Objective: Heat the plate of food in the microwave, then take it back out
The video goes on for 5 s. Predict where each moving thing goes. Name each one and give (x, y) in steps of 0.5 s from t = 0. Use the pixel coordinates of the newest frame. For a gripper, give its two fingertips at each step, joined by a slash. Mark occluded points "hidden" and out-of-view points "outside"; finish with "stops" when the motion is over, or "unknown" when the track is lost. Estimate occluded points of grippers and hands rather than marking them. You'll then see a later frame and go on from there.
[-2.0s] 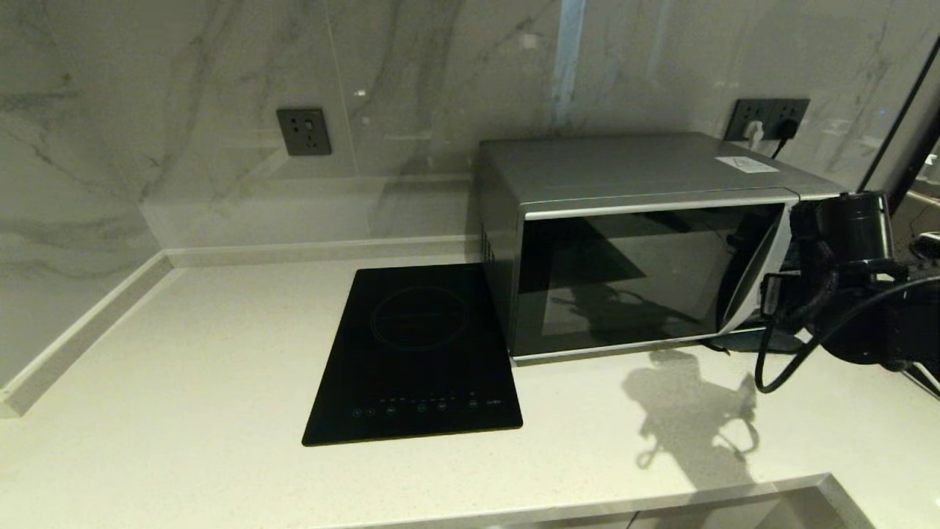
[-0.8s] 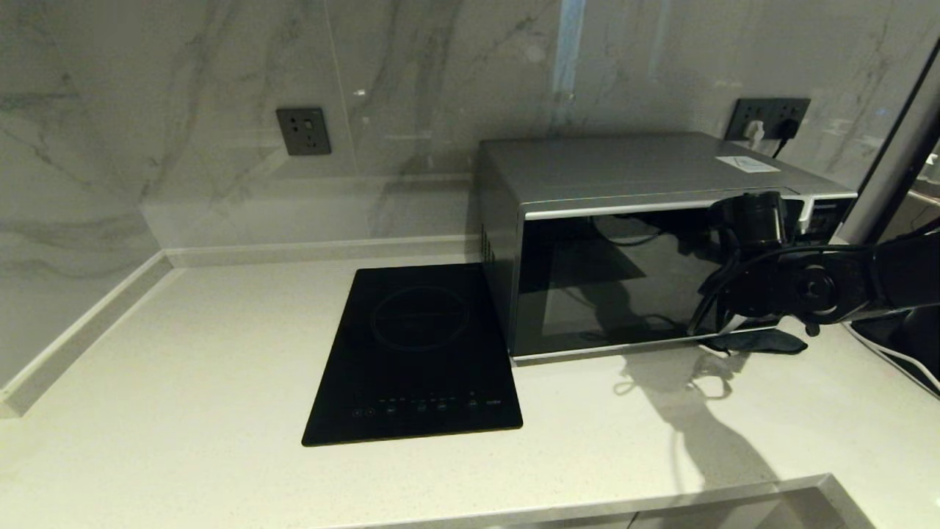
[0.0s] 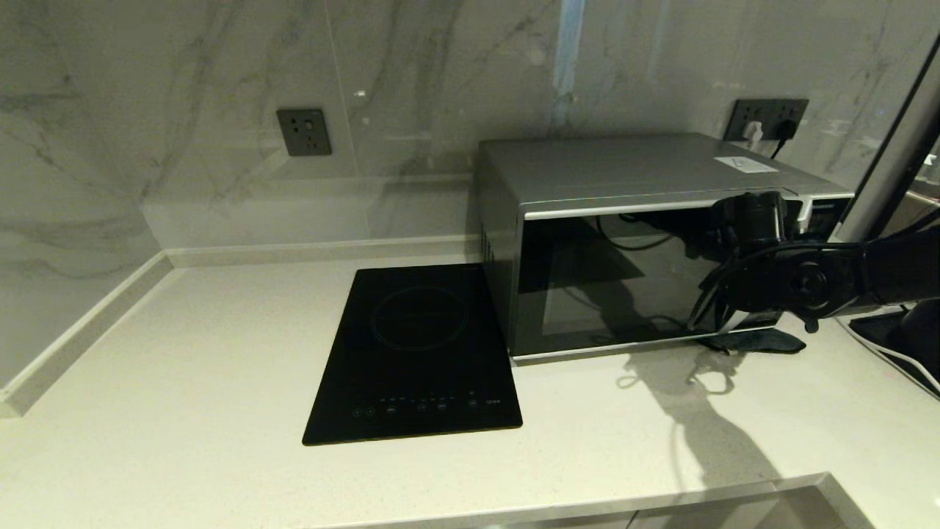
robot's right gripper: (740, 267)/(803, 276) (762, 272)/(773, 273) (768, 272)/(780, 274) (775, 278)/(787, 280) (766, 284)/(795, 288) (746, 287)/(808, 295) (714, 289)/(791, 295) (757, 255)/(863, 253) (842, 220)/outside (821, 176)/(868, 183) (781, 191)/(783, 191)

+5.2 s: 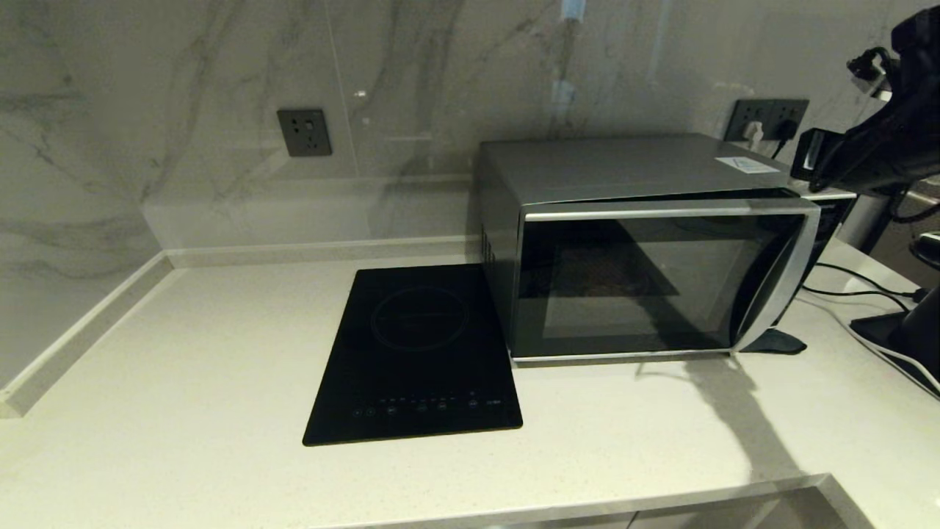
microwave door with dark glass and silver frame: (651, 282) (652, 282) (668, 294) (686, 312) (709, 339) (708, 381) (675, 397) (641, 412) (608, 416) (576, 412) (575, 411)
robot's right gripper: (771, 188)/(773, 189) (756, 201)/(758, 201) (776, 220)/(778, 220) (798, 242)/(800, 242) (823, 285)/(826, 285) (800, 314)/(803, 314) (782, 351)/(785, 351) (820, 363)/(823, 364) (864, 418)/(867, 419) (823, 401)/(826, 402) (712, 322)/(763, 350)

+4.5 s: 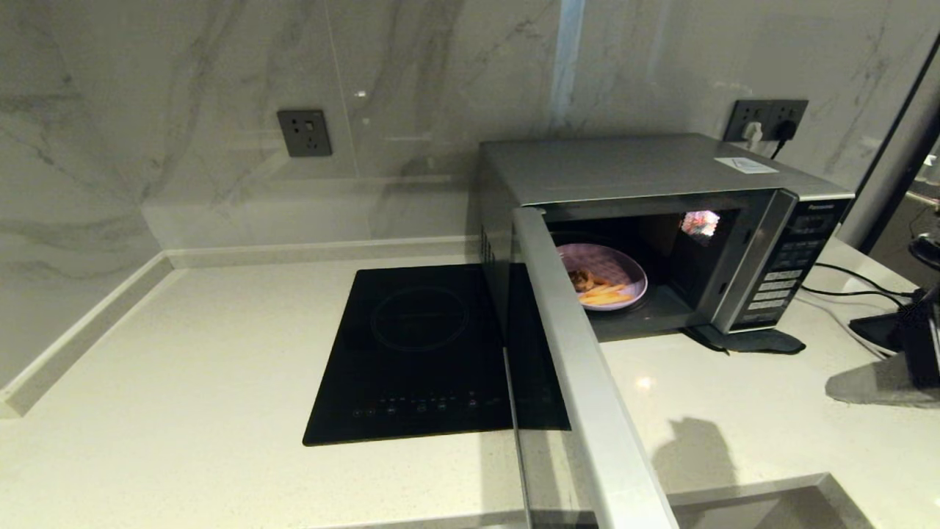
robot's right gripper: (815, 394)/(818, 395) (706, 320)/(759, 349) (647, 288)/(700, 328) (633, 281)/(679, 321) (619, 286)/(661, 325) (607, 296)/(649, 334) (603, 306)/(646, 343) (609, 313)/(655, 351) (609, 310)/(654, 347) (603, 304)/(646, 341) (602, 304)/(646, 341)

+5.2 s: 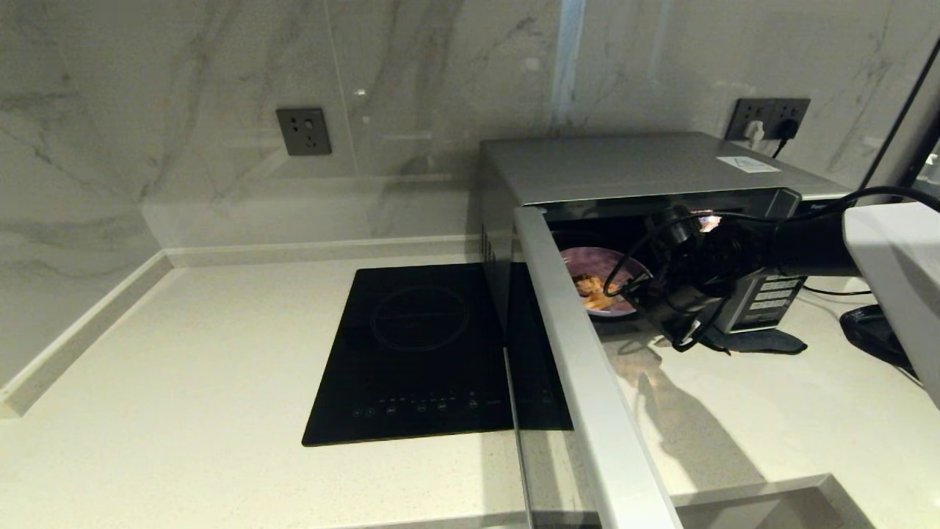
purple plate with fried chicken and fries: (601, 282) (599, 282) (599, 283) (602, 288) (607, 293) (613, 295) (628, 298) (673, 304) (760, 308) (842, 326) (898, 360)
robot's right gripper: (603, 303)/(646, 340) (604, 300)/(647, 337) (616, 313)/(635, 329) (626, 319)/(627, 320) (633, 317)/(634, 318) (642, 314)/(643, 315) (661, 318)/(663, 320) (713, 332)/(715, 334) (814, 348)/(816, 351) outside outside

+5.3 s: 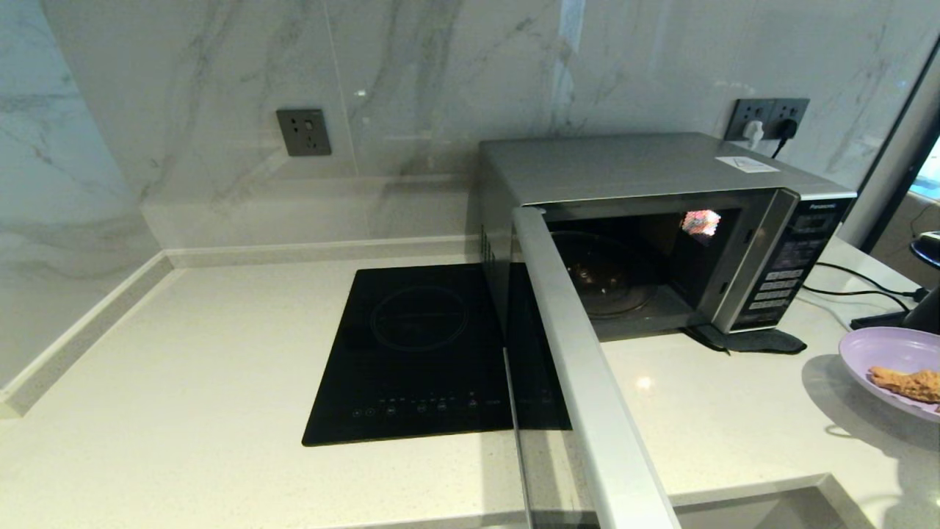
purple plate with fried chicken and fries: (928, 378) (922, 395) (916, 413) stops
robot's right gripper: outside outside outside outside outside outside (933, 207)/outside (916, 206)/outside outside outside (674, 373)/(676, 373)

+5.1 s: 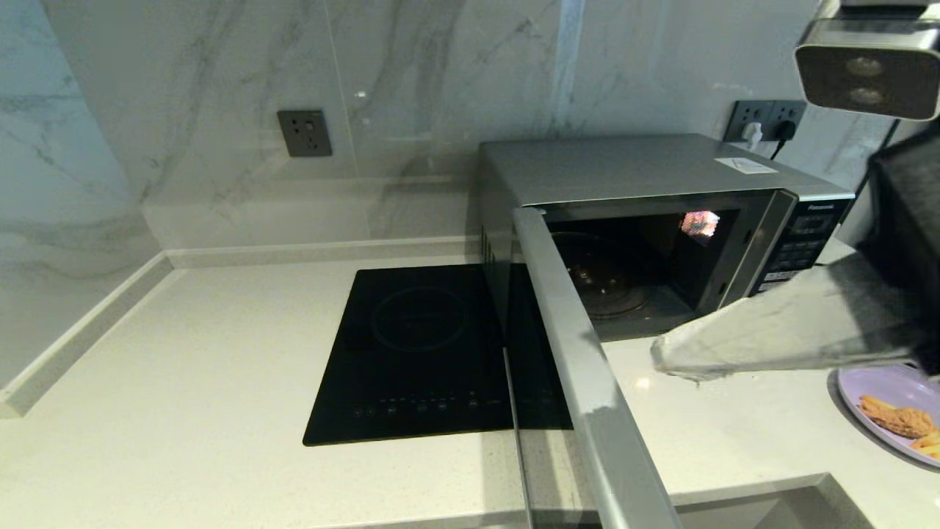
microwave door with dark glass and silver frame: (577, 411) (582, 413) (586, 414) (607, 417) (660, 412) (701, 391) (709, 352) (681, 311) (660, 291) (647, 280) (645, 278)
robot's right gripper: (634, 363)/(636, 363) (577, 426)/(580, 425) (559, 471)/(562, 470) (585, 468)/(589, 468) (649, 409)/(652, 409) (723, 359)/(726, 359) (773, 315)/(776, 315) (751, 272)/(754, 272) (727, 239)/(729, 240) (709, 223)/(711, 224) (701, 223)/(702, 223)

